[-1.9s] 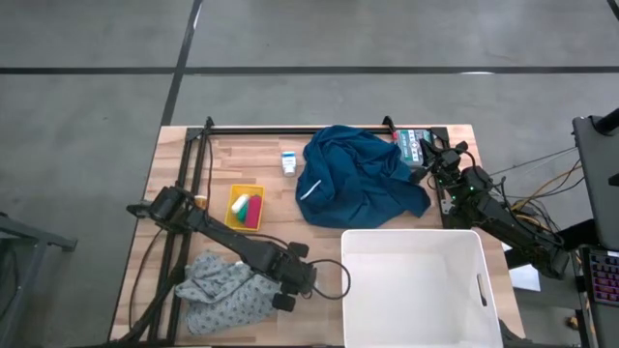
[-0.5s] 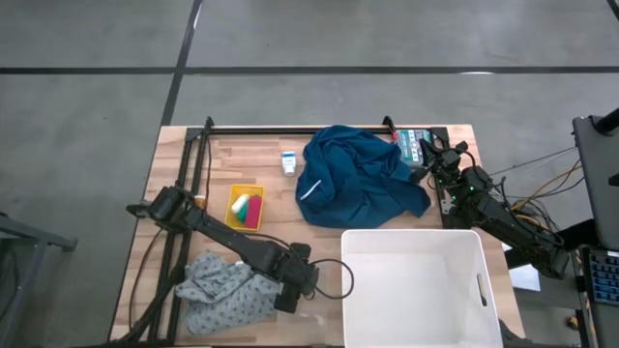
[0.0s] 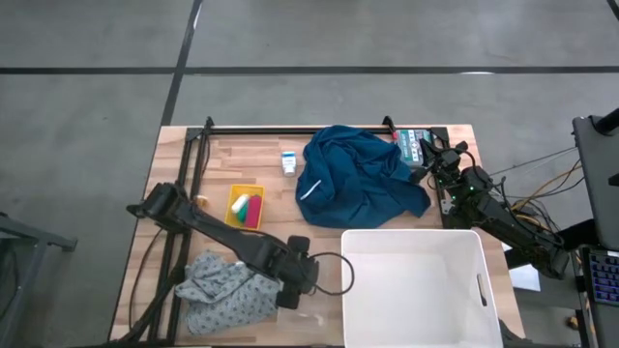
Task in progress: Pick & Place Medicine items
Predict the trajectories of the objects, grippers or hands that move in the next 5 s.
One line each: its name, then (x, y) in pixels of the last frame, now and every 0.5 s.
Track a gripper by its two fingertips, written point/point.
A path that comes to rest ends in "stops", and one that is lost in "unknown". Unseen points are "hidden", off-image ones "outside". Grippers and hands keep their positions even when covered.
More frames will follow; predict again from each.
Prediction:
robot's left gripper: (308, 266)/(305, 282) (307, 248)/(307, 265) (294, 229)/(298, 245) (274, 216)/(283, 230) (252, 209)/(264, 220) (241, 211)/(255, 220) (221, 203)/(235, 210) (209, 192)/(223, 198) (199, 183)/(213, 189) (193, 186)/(207, 191) (193, 186)/(206, 191)

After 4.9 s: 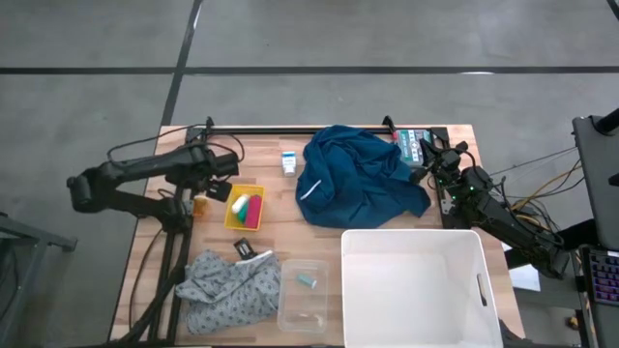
robot's left gripper: (192, 186)/(206, 191) (194, 191)/(208, 194) (196, 195)/(210, 195) (196, 200)/(210, 202) (195, 200)/(208, 203) (197, 200)/(211, 201) (197, 207)/(209, 202) (195, 207)/(205, 202) (187, 208)/(196, 203) (188, 206)/(197, 201) (196, 195)/(206, 191)

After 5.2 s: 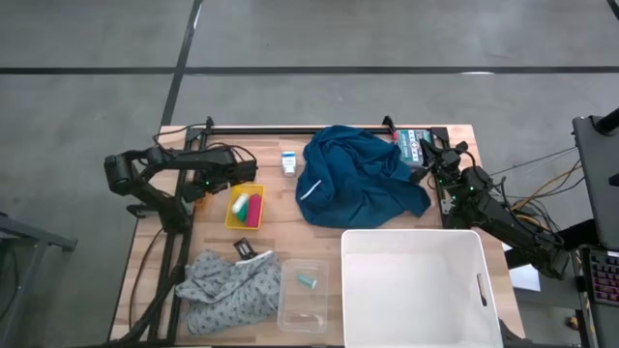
yellow basket with colorful items: (245, 207) (247, 205) (247, 205) (247, 206) (247, 208) (252, 214) (257, 221) stops
robot's left gripper: (199, 192)/(209, 188) (198, 193)/(208, 190) (197, 195)/(207, 193) (199, 194)/(209, 191) (211, 190)/(221, 187) (232, 193)/(243, 192) (240, 196)/(251, 195) (206, 192)/(217, 190) (196, 196)/(207, 195) (200, 196)/(211, 195) (197, 196)/(214, 196)

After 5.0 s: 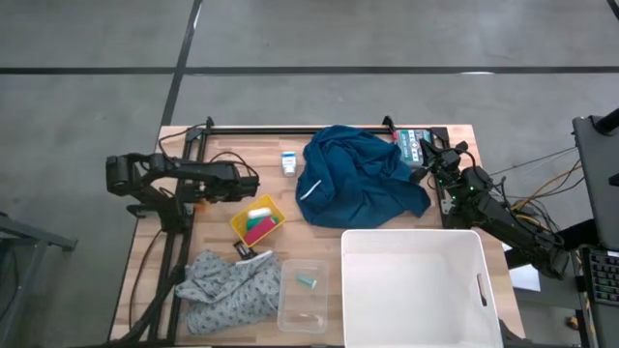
robot's left gripper: (197, 196)/(214, 196) (195, 195)/(213, 196) (196, 194)/(213, 196) (196, 193)/(213, 197) (194, 196)/(211, 200) (194, 195)/(208, 199) (194, 197)/(205, 200) (195, 197)/(205, 200) (198, 192)/(209, 195) (211, 185)/(222, 187) (238, 176)/(248, 181)

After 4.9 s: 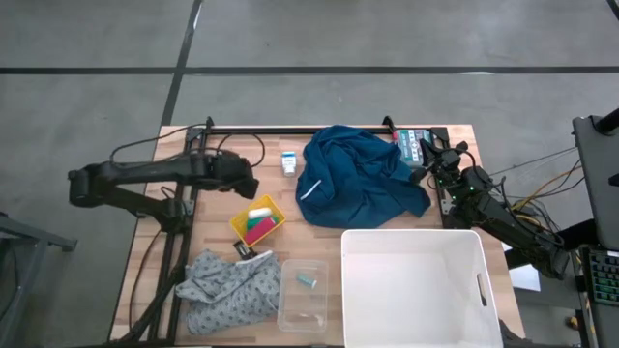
orange pill bottle with white cap: hidden (267, 182) (275, 193) (279, 205) (281, 216) (280, 229) (274, 247) (265, 272) (260, 285) (268, 291) (282, 290)
robot's left gripper: (232, 178)/(243, 182) (260, 180)/(268, 188) (278, 191)/(283, 202) (282, 203)/(285, 216) (284, 213)/(286, 227) (284, 223)/(285, 237) (281, 243)/(278, 258) (271, 266)/(266, 282) (268, 280)/(260, 296) (276, 287)/(268, 304) (289, 287)/(283, 305)

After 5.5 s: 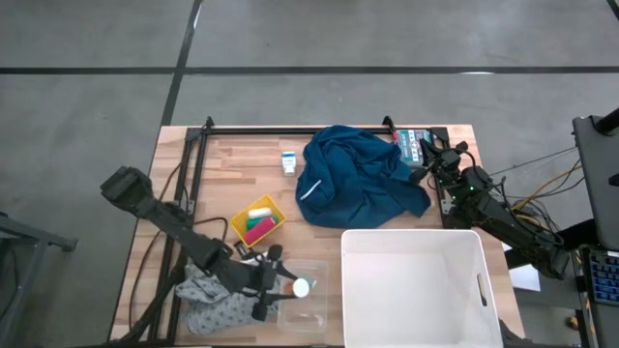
robot's left gripper: (300, 282)/(296, 298) (304, 278)/(301, 293) (304, 279)/(301, 294) (303, 278)/(300, 293) (303, 278)/(300, 293) (303, 276)/(300, 294) (303, 275)/(300, 295) (304, 275)/(301, 295) (302, 269)/(299, 291) (292, 247)/(292, 269) (286, 224)/(288, 246)

